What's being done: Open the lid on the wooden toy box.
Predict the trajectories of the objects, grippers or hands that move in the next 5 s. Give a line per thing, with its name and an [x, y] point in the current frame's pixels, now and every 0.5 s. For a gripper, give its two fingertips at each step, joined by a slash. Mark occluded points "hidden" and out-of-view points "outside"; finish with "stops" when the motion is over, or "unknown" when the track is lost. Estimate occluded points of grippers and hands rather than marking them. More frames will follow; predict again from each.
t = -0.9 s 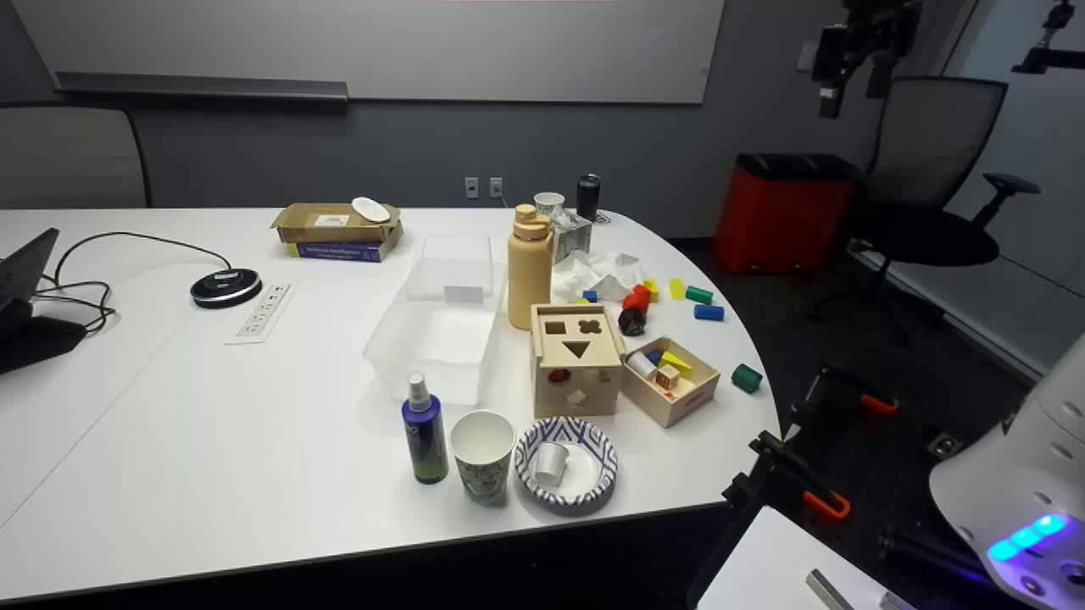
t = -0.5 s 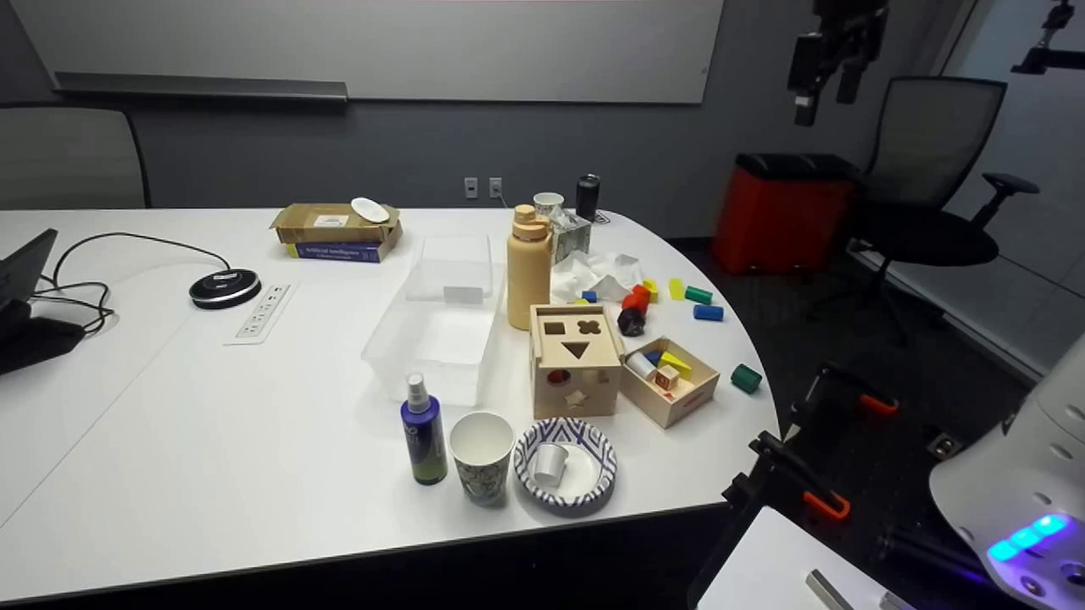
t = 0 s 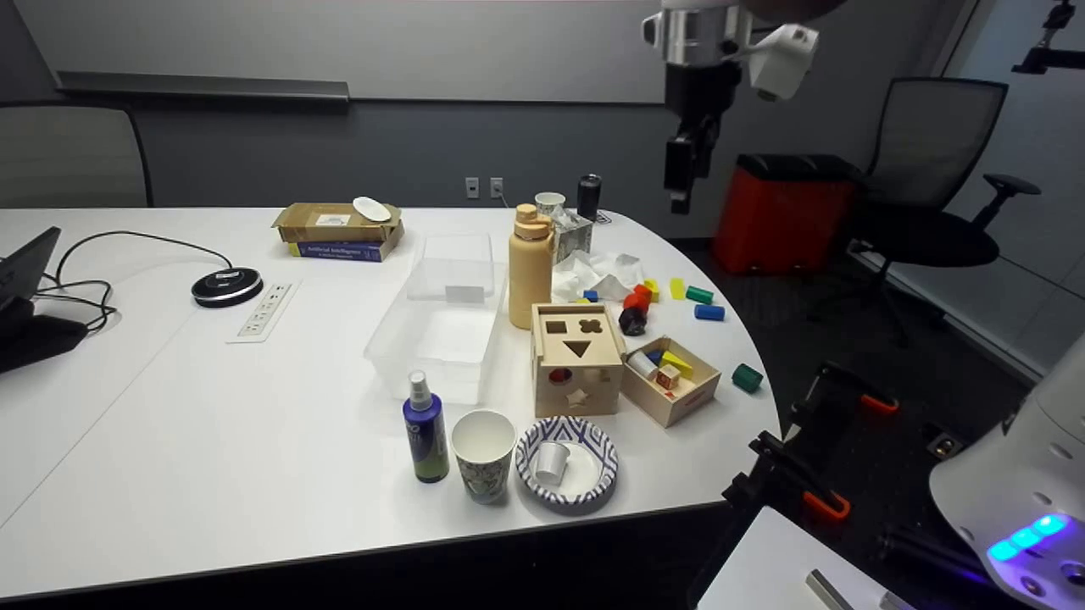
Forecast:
wooden shape-sorter box: [576, 361] [576, 361] [576, 361] [576, 361] [575, 361] [566, 361] [552, 361] stops
wooden lid with shape cutouts: [575, 337] [575, 337] [575, 337] [575, 337] [574, 337] [565, 339] [552, 339] stops
gripper: [697, 177]/[680, 210] [637, 270]/[643, 307] [623, 324]/[647, 355] [600, 324]/[621, 355] [598, 344]/[618, 375] [589, 347]/[607, 379] [571, 348]/[589, 380] [555, 344]/[572, 376] [553, 346]/[570, 378] [555, 350]/[572, 383] [554, 355]/[572, 388]

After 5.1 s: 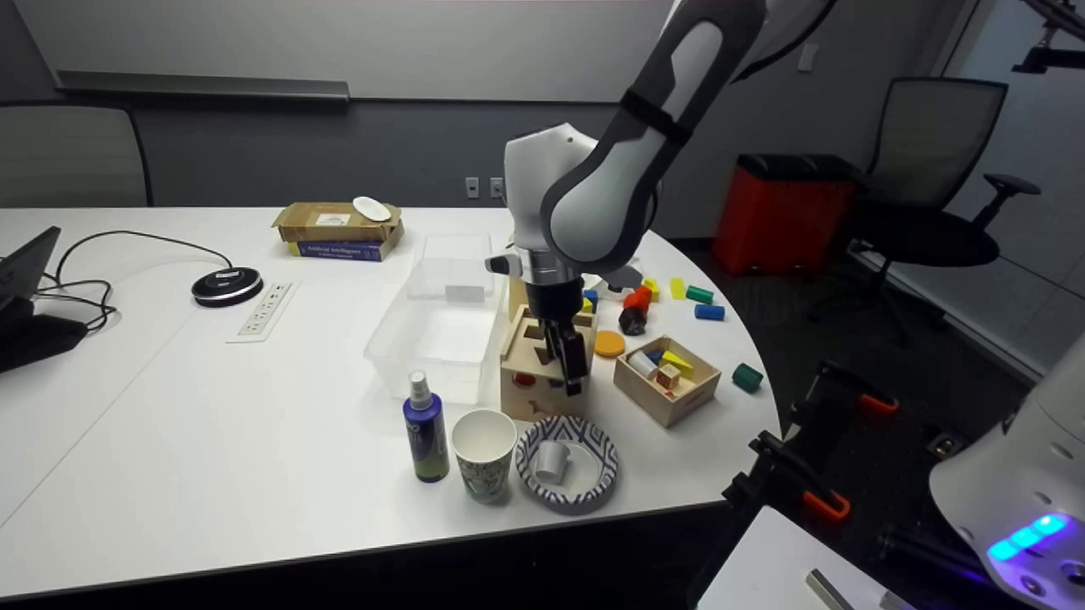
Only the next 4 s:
wooden shape-sorter box: [546, 364] [550, 377] [554, 391] [560, 404] [567, 415] stops
wooden lid with shape cutouts: [546, 346] [548, 359] [549, 376] [553, 393] [563, 408] [567, 416] stops
blue patterned paper bowl: [566, 463] [564, 476] [561, 491] [558, 504] [556, 517] hidden hidden hidden hidden
small white cup: [551, 463] [547, 475] [544, 488] [543, 498] [541, 507] hidden hidden hidden hidden
gripper: [554, 359]/[573, 391] [558, 371]/[578, 403] [563, 389]/[583, 420] [567, 405]/[586, 436] [575, 417]/[594, 447] [579, 432]/[598, 460] [578, 443]/[597, 472] [563, 416]/[581, 444] [560, 345]/[578, 381]

